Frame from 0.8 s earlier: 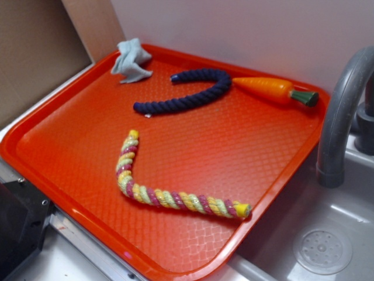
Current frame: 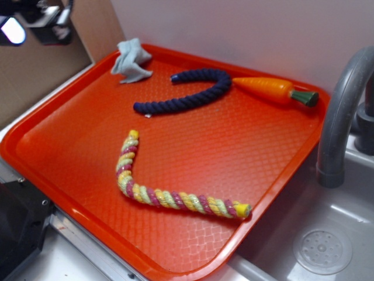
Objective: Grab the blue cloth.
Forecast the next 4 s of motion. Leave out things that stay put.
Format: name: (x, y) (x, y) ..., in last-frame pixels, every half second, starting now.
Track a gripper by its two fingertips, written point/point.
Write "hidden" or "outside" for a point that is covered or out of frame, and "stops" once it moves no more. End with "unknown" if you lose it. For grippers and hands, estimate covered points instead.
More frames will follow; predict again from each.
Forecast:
light blue cloth: (131, 61) (131, 61) (131, 61) (131, 61) (131, 61) (131, 61) (130, 60) (127, 58) (82, 50)
black robot gripper: (16, 40)/(51, 39) (34, 51)/(70, 48) (52, 63)/(89, 58) (74, 76)/(112, 71) (106, 80)/(141, 81) (120, 70)/(150, 70) (119, 67)/(143, 66) (118, 65)/(134, 65) (75, 58)/(87, 61)

